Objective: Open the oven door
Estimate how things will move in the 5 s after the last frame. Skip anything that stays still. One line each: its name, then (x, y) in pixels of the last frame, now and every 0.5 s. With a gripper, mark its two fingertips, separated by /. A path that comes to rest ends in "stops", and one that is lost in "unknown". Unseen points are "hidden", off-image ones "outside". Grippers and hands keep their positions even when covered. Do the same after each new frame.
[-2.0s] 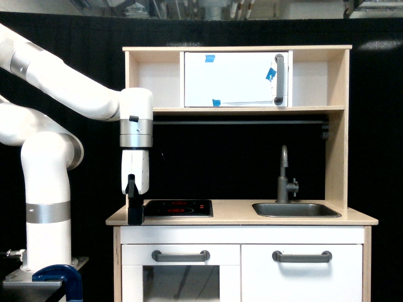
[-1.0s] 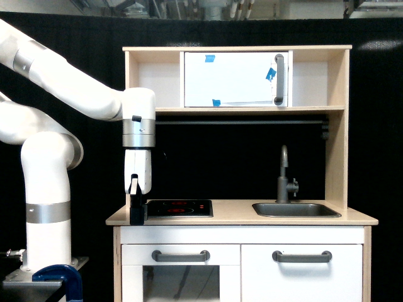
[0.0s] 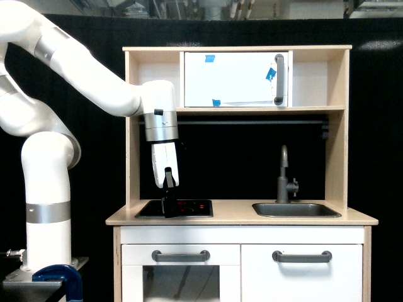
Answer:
gripper: (167, 206)/(172, 213) (186, 199)/(201, 206) (194, 196)/(219, 207) (209, 194)/(241, 203) (215, 189)/(248, 195) (213, 178)/(247, 182) (209, 165)/(243, 167) (207, 156)/(241, 157) (207, 153)/(241, 154) (208, 151)/(242, 152) (208, 159)/(243, 160)

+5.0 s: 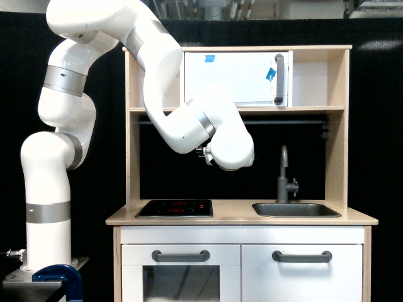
gripper: (208, 159)/(243, 160) (208, 164)/(243, 165) (210, 149)/(244, 150) (217, 122)/(250, 123) (229, 98)/(261, 98) (237, 83)/(269, 83) (247, 75)/(279, 75) (257, 75)/(289, 75) (263, 76)/(294, 76) (267, 76)/(297, 76) (268, 78)/(297, 78)

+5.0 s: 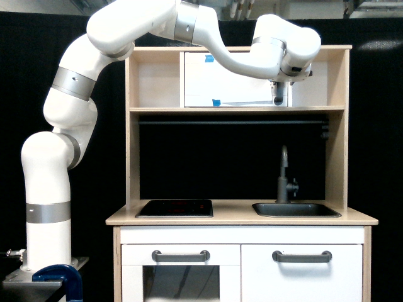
gripper: (268, 78)/(297, 78) (268, 77)/(297, 77) (279, 80)/(285, 80) (281, 80)/(281, 80) (281, 80)/(281, 80) (280, 78)/(280, 78) (279, 77)/(279, 77) (277, 76)/(277, 76) (275, 73)/(275, 73) stops

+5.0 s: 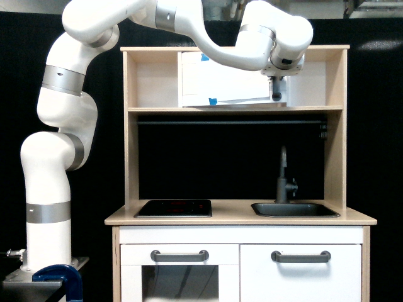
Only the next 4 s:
gripper: (273, 75)/(273, 75) (269, 75)/(269, 75) (270, 74)/(270, 74) (271, 74)/(271, 74) (259, 74)/(284, 74) (255, 72)/(287, 72) (254, 77)/(286, 77) (243, 84)/(276, 85) (222, 93)/(256, 94)

